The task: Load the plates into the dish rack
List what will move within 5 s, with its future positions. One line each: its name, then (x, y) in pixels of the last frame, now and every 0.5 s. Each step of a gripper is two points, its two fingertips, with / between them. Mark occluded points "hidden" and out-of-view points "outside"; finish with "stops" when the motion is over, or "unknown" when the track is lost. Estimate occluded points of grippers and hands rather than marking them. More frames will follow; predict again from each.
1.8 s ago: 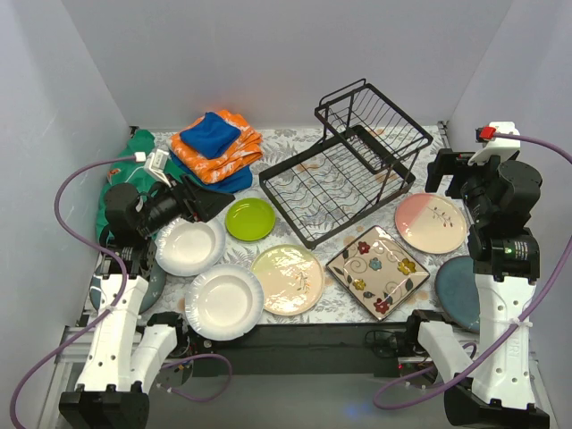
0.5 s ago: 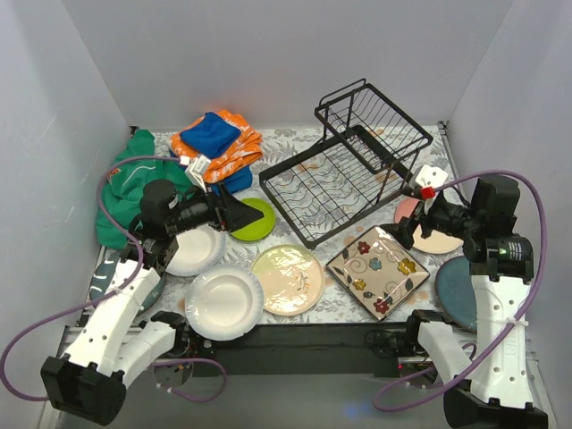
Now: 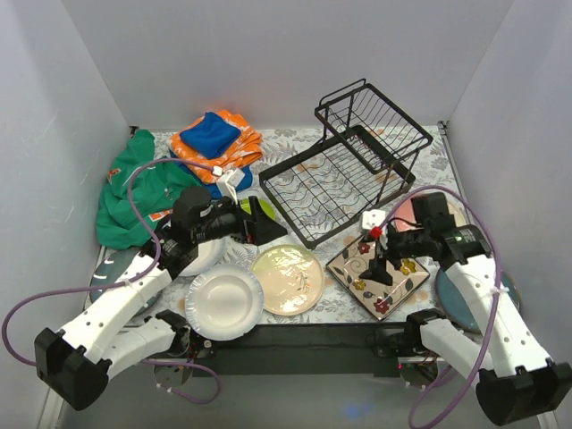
robot's left gripper: (267, 226)/(287, 230) (258, 240)/(280, 236) (257, 242)/(280, 236) (249, 242)/(274, 237) (247, 243)/(272, 237) (223, 251)/(252, 233) (201, 243)/(228, 222) (199, 236)/(228, 220) stops
robot's right gripper: (358, 275)/(360, 242) (351, 300)/(349, 269) (344, 306)/(334, 275) (324, 316)/(308, 293) (317, 315)/(304, 297) (300, 300)/(291, 280) (267, 275)/(270, 260) (244, 269)/(249, 262) (239, 279)/(243, 275) (240, 280)/(241, 279) (241, 279)/(241, 279)

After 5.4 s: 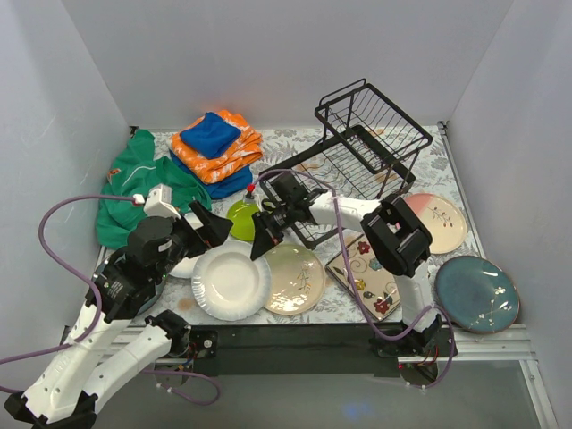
white scalloped deep plate: (231, 280) (246, 254) (276, 244) (298, 254) (300, 253) (300, 250) (294, 244) (288, 216) (309, 152) (343, 87) (355, 76)
robot's left gripper: (203, 232)/(232, 221) (210, 225)/(237, 217) (220, 221)/(244, 214) (237, 247)/(258, 240) (266, 262)/(276, 256) (278, 260)/(280, 259) (270, 257)/(273, 256) (257, 227)/(261, 227) (276, 154)/(281, 155) (309, 87)/(314, 90) (325, 77)/(330, 79)
robot's right gripper: (250, 258)/(250, 258) (268, 227)/(268, 227) (298, 208)/(298, 208) (307, 221)/(307, 221) (309, 217)/(309, 217) (308, 213)/(308, 213) (316, 208)/(317, 205) (361, 179)/(371, 165) (398, 186)/(417, 176) (401, 197)/(420, 187) (400, 202)/(419, 193)

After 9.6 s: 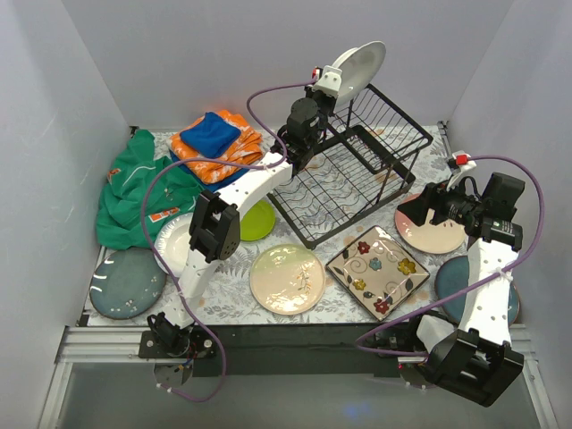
white scalloped deep plate: (357, 76) (357, 72) (358, 75) (359, 78) (359, 78) (361, 83) (362, 85) (361, 87) (353, 87) stops
robot's left gripper: (325, 80)/(331, 82) (325, 77)/(331, 79) (326, 76)/(332, 78) (328, 82)/(334, 83) (327, 82)/(332, 84) (330, 86)/(335, 87) (330, 92)/(335, 94) (330, 93)/(336, 94) (323, 82)/(339, 85) (317, 76)/(343, 81) (297, 59)/(329, 63)

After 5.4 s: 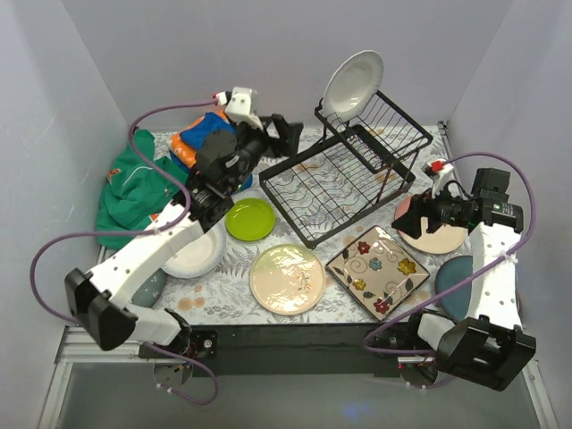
robot's left gripper: (271, 117)/(302, 123) (250, 214)/(273, 217) (248, 252)/(268, 248) (236, 264)/(255, 250) (212, 251)/(234, 234) (186, 245)/(207, 224) (177, 247)/(196, 225) (187, 255)/(204, 232) (195, 256)/(211, 233) (211, 252)/(229, 228) (218, 246)/(234, 222)
robot's right gripper: (391, 223)/(407, 210) (345, 282)/(344, 259) (327, 306)/(315, 282) (314, 288)/(307, 262) (296, 268)/(292, 242) (262, 245)/(260, 223) (257, 244)/(255, 227) (254, 234)/(254, 233) (249, 231)/(249, 231) (252, 238)/(252, 238) (252, 233)/(252, 233)

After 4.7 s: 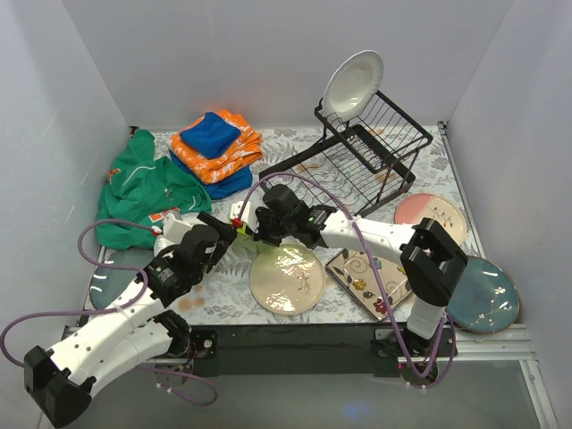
small lime green plate: (252, 225) (250, 223) (251, 219) (252, 211) (266, 187) (313, 131) (350, 97) (368, 87) (367, 86) (366, 88) (366, 93)
robot's left gripper: (215, 250)/(233, 226) (221, 242)/(234, 217) (231, 226)/(233, 223) (228, 219)/(229, 216) (244, 179)/(247, 179) (289, 108)/(292, 109) (338, 77)/(341, 79) (353, 79)/(356, 81) (348, 75)/(351, 76) (350, 81)/(353, 83) (350, 86)/(353, 88)
robot's right gripper: (254, 237)/(254, 237) (251, 234)/(251, 234) (251, 238)/(251, 238) (260, 255)/(257, 229) (354, 184)/(369, 156) (434, 167)/(465, 161) (441, 175)/(468, 173) (437, 176)/(463, 175) (434, 177)/(459, 176) stops

